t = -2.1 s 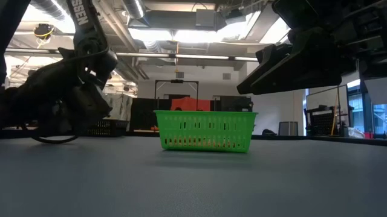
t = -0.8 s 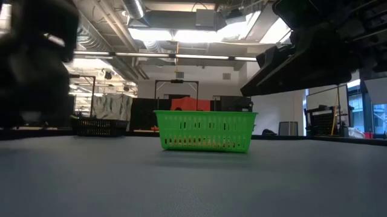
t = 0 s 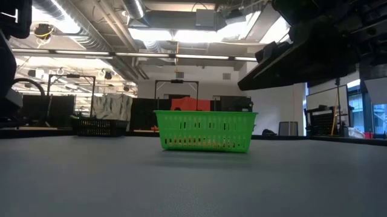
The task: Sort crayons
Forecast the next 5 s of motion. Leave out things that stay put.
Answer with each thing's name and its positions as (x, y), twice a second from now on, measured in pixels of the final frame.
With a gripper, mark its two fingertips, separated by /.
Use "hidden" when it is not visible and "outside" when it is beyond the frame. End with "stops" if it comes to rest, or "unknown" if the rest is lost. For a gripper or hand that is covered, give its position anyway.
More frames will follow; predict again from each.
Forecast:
orange crayon: hidden hidden hidden (30, 139) (30, 139) (31, 139) (68, 115) (127, 77) (164, 56) (175, 50) (197, 44)
robot's left gripper: outside outside (12, 132)/(12, 134) (24, 105)/(24, 109) (32, 124)/(33, 127) (27, 142)/(27, 145) (62, 130)/(62, 130) (128, 75)/(128, 74) (174, 60)/(174, 59) (179, 50)/(178, 49) (177, 50)/(176, 47)
robot's right gripper: (254, 84)/(240, 88) (253, 84)/(240, 87) (253, 84)/(240, 88) (253, 84)/(240, 88) (254, 85)/(240, 88) (253, 83)/(239, 87) (251, 80)/(238, 84) (233, 51)/(221, 64) (210, 6)/(204, 31) (171, 15)/(170, 28) (178, 32)/(177, 34)

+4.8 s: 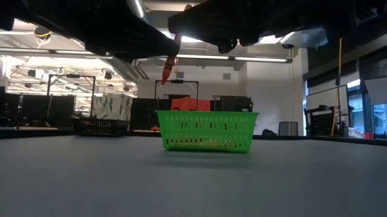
orange crayon: (176, 45) (229, 41) hidden hidden hidden hidden hidden hidden hidden hidden hidden
robot's left gripper: (178, 50)/(178, 49) (176, 56)/(173, 50) (177, 57)/(174, 51) (179, 57)/(177, 51) (173, 45)/(169, 33) (3, 59)/outside outside outside outside outside outside
robot's right gripper: (171, 25)/(171, 27) (214, 21)/(212, 23) outside outside outside outside/(273, 9) (292, 21)/(260, 38) (288, 46)/(258, 59) (287, 47)/(258, 59) (282, 50)/(254, 61) (282, 50)/(254, 61)

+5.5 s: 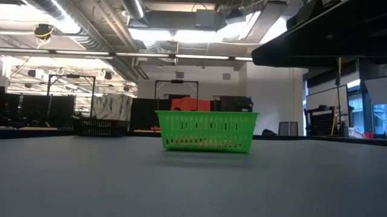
red crayon: hidden hidden hidden (81, 31) (155, 28) (160, 30) (165, 33) (173, 40) (198, 48) (213, 93) hidden
robot's left gripper: outside outside outside (115, 35)/(114, 35) (159, 25)/(158, 25) (167, 31)/(166, 31) (168, 27)/(168, 26) (172, 31)/(169, 24) (153, 31)/(148, 24) stops
robot's right gripper: (282, 49)/(254, 61) (282, 49)/(254, 61) (260, 56)/(241, 66) (208, 37)/(201, 55) (181, 27)/(182, 44) (166, 1)/(170, 23) (159, 2)/(160, 4) (161, 9)/(161, 11) (191, 22)/(192, 22) (204, 90)/(205, 90) (198, 96)/(200, 98)

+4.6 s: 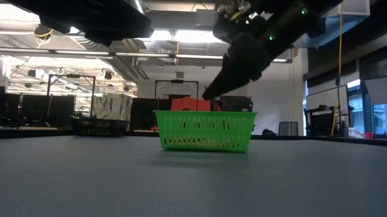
light orange crayon: hidden hidden hidden hidden hidden hidden hidden hidden (81, 25) (131, 31) (181, 37)
robot's left gripper: (153, 31)/(148, 25) (153, 31)/(147, 24) (153, 34)/(147, 27) (89, 27)/(76, 9) outside outside outside outside (96, 11)/(95, 10) (182, 28)/(182, 27) (192, 24)/(191, 23)
robot's right gripper: (205, 97)/(205, 97) (202, 85)/(204, 89) outside/(251, 16) outside/(279, 27) (338, 19)/(283, 44) (337, 9)/(282, 38) (337, 9)/(282, 37) outside/(261, 9) outside outside/(178, 15) outside

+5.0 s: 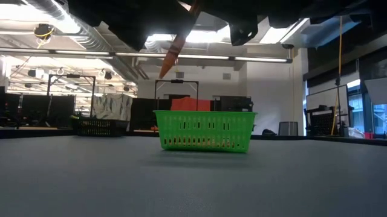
light orange crayon: (181, 37) (291, 35) (380, 33) hidden hidden hidden hidden hidden hidden hidden hidden
robot's left gripper: (192, 24)/(191, 23) (178, 30)/(169, 15) (178, 33)/(170, 20) (180, 35)/(174, 23) (183, 36)/(177, 24) (170, 32)/(164, 15) outside outside outside outside outside
robot's right gripper: outside (214, 1)/(212, 5) outside/(386, 15) outside outside outside/(315, 10) (248, 63)/(242, 67) (243, 71)/(236, 75) stops

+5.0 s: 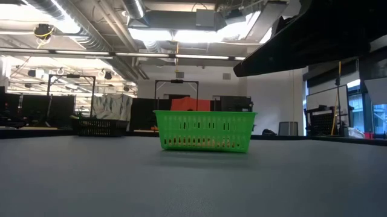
reddish brown crayon: hidden (35, 29) (99, 11) (144, 7) (149, 8) (164, 20) (183, 42) (202, 65) (221, 88) hidden hidden
robot's right gripper: (243, 70)/(236, 74) (227, 54)/(222, 68) (194, 5)/(189, 38) outside/(146, 8) outside (150, 11)/(151, 14) (186, 26)/(186, 27) (204, 82)/(204, 83) (217, 100)/(216, 100) (215, 114)/(215, 114) (246, 52)/(237, 54)

